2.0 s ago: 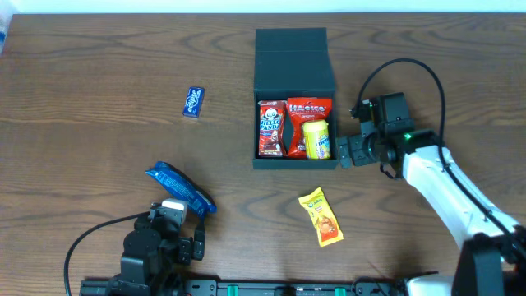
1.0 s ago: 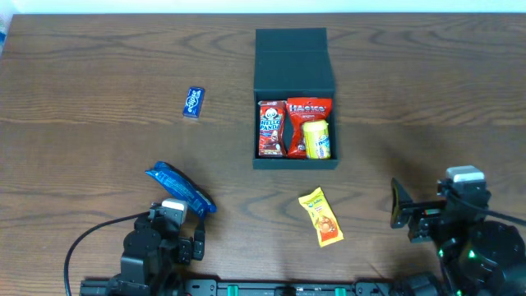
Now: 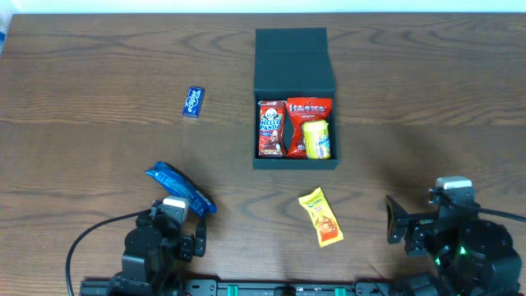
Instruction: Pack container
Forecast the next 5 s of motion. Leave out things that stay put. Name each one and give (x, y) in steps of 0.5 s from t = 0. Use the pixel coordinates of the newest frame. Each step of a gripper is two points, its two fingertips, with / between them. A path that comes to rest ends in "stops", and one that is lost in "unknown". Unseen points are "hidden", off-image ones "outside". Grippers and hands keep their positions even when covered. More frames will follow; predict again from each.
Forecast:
left gripper: (154, 206)/(204, 214) (146, 201)/(207, 209) (136, 189)/(207, 201) (138, 177)/(201, 178) (158, 211)/(199, 179) (161, 215)/(203, 167) (165, 211)/(206, 166) (169, 215)/(208, 171) (173, 215)/(206, 178) (178, 210)/(200, 184) (178, 207)/(200, 182)

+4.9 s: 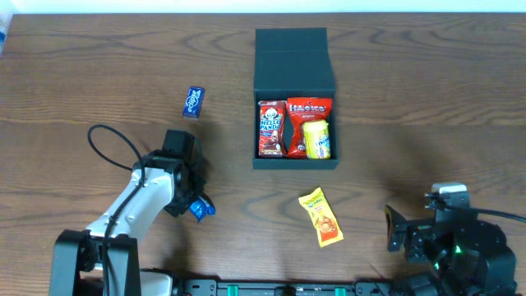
long blue snack pack: (182, 191) (183, 177) (220, 157) (246, 143) (271, 128) (284, 123) (288, 123) stops
left gripper: (178, 210)/(200, 184) (178, 194)/(203, 171) (210, 163)/(242, 160) (234, 146)/(265, 144) (259, 129)/(287, 129) (271, 123)/(298, 124) (276, 124)/(302, 124) (277, 127)/(305, 126) (275, 126)/(309, 125) (231, 126)/(272, 125) (192, 129)/(238, 132)

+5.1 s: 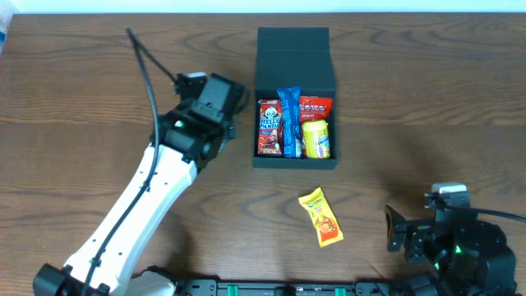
small blue Eclipse mint tin: hidden hidden hidden (194, 102) hidden hidden hidden hidden hidden hidden (263, 140)
left gripper: (185, 130)/(232, 133) (174, 115)/(216, 121) (176, 101)/(219, 107) (177, 97)/(215, 103) (184, 100)/(207, 104) (186, 100)/(205, 104) (190, 97)/(211, 100) (255, 129)/(277, 134) (269, 135)/(289, 139) (260, 134)/(280, 137) (257, 133)/(283, 137)

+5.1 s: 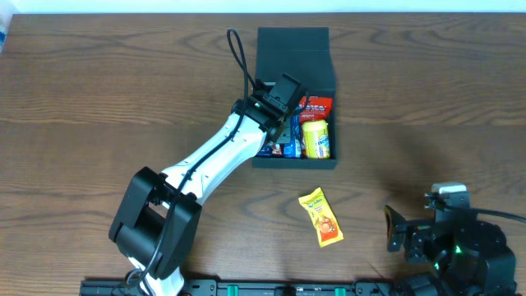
left gripper: (256, 133)/(284, 137) (255, 106)/(310, 114) (249, 102)/(304, 112) (248, 101)/(302, 113) (248, 102)/(302, 115) (256, 123)/(313, 135) (273, 184)/(328, 191) (287, 217)/(340, 209) (293, 225)/(345, 209) (295, 230)/(346, 210) (297, 231)/(346, 210)

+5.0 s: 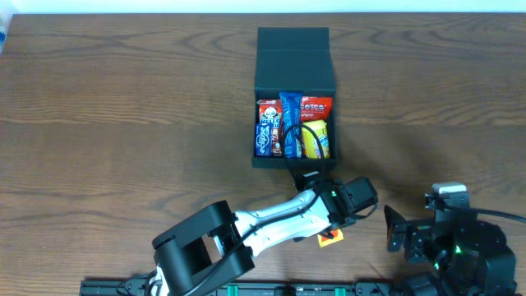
yellow biscuit packet: (321, 217) (320, 217) (316, 218) (316, 218) (317, 217) (317, 211) (311, 191) (297, 165) (293, 152) stops
left gripper: (297, 231)/(346, 210) (301, 229)/(339, 214) (307, 224)/(329, 217) (307, 224)/(329, 217) (307, 223)/(329, 216) (308, 217)/(330, 211) (300, 197)/(323, 194) (282, 161)/(314, 167) (272, 133)/(316, 146) (271, 131)/(314, 144) (275, 143)/(316, 155)

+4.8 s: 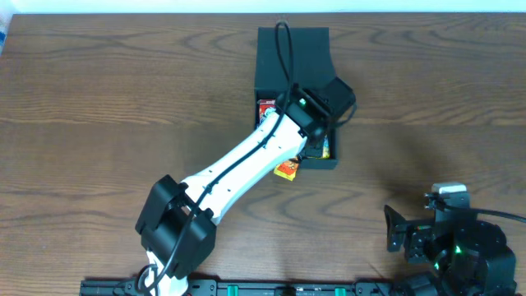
yellow biscuit packet: (293, 152) (293, 152) (293, 152) (296, 150) (298, 142) (296, 131) (295, 130) (291, 131) (288, 132) (284, 132) (281, 132)
left gripper: (276, 140)/(318, 152) (274, 148)/(312, 160) (278, 151)/(309, 164) (286, 155)/(305, 162) (289, 144)/(310, 152) (287, 132)/(309, 140) (286, 131)/(307, 139) (282, 128)/(313, 138) (277, 123)/(321, 136) (234, 122)/(285, 134) (191, 122)/(245, 132)

